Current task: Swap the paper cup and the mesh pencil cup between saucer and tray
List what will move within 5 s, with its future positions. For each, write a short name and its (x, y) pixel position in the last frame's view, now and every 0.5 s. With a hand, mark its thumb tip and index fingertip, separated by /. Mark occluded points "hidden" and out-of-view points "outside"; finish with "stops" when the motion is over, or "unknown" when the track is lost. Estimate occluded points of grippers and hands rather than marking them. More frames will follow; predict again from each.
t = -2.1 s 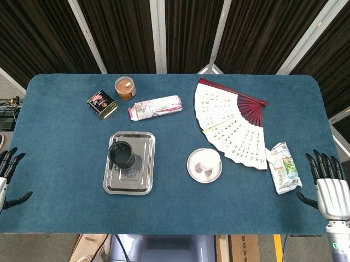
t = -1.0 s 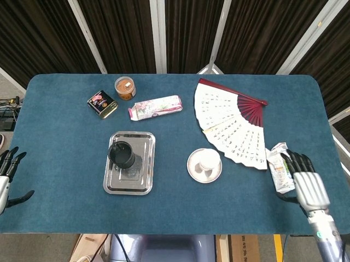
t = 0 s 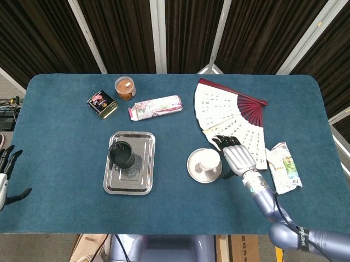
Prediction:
white paper cup: (209, 160) (209, 160) (206, 158) (198, 152) (189, 145) (181, 138) stops
left robot hand: (32, 188)/(22, 151) (29, 188)/(18, 150) (26, 188)/(15, 150) (24, 188)/(12, 149) (22, 186)/(7, 149) (20, 185)/(3, 149) (20, 185)/(3, 148) (25, 186)/(12, 147) (48, 186)/(42, 147) (89, 173)/(95, 135) (115, 171)/(125, 135)
right robot hand: (223, 177)/(212, 139) (213, 173)/(206, 142) (208, 168)/(203, 143) (199, 161)/(197, 138) (190, 154)/(188, 131) (181, 147)/(180, 125) (179, 153)/(177, 122) (202, 154)/(199, 118) (272, 188)/(278, 148) (289, 189)/(301, 151) (294, 187)/(309, 150)

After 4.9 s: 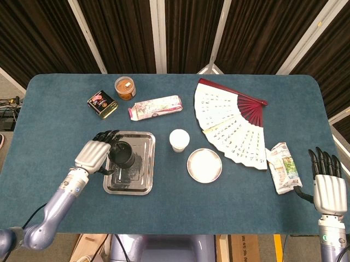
black mesh pencil cup: (121, 155) (121, 155) (124, 159) (146, 166) (170, 173) (172, 176) stops
left robot hand: (114, 171)/(123, 135) (120, 170)/(131, 136) (120, 174)/(133, 147) (138, 179)/(154, 153) (163, 187)/(182, 163) (166, 189)/(184, 164) (166, 192)/(183, 164) (179, 177)/(192, 149) (177, 156)/(191, 125) (182, 157)/(193, 130) (180, 153)/(190, 133)
right robot hand: (294, 187)/(309, 150) (294, 187)/(310, 150) (293, 187)/(310, 150) (296, 186)/(315, 149) (300, 186)/(322, 148) (301, 185)/(324, 148) (304, 185)/(326, 148) (308, 184)/(334, 148) stops

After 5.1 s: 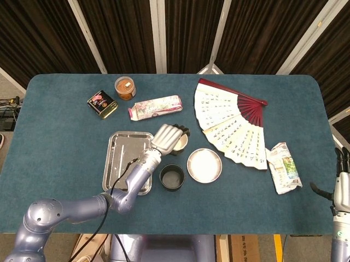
white paper cup: (178, 141) (152, 142) (129, 153) (126, 158) stops
black mesh pencil cup: (172, 177) (172, 177) (172, 177) (172, 177) (172, 177) (172, 177) (172, 177) (173, 179) (179, 176) (193, 167) (206, 163)
left robot hand: (179, 152)/(189, 134) (155, 153)/(164, 134) (135, 162)/(141, 146) (132, 174)/(144, 148) (100, 163)/(104, 132) (54, 185)/(50, 153) (49, 181)/(41, 149) (48, 179)/(39, 147) (47, 178)/(38, 147) stops
right robot hand: (311, 183)/(335, 148) (309, 183)/(334, 148) (306, 184)/(329, 148) (308, 184)/(333, 149) (293, 183)/(310, 146) (210, 187)/(198, 150) (188, 191)/(171, 155) (183, 192)/(166, 158) (189, 189)/(174, 161) (201, 180)/(188, 152) (212, 176)/(203, 147)

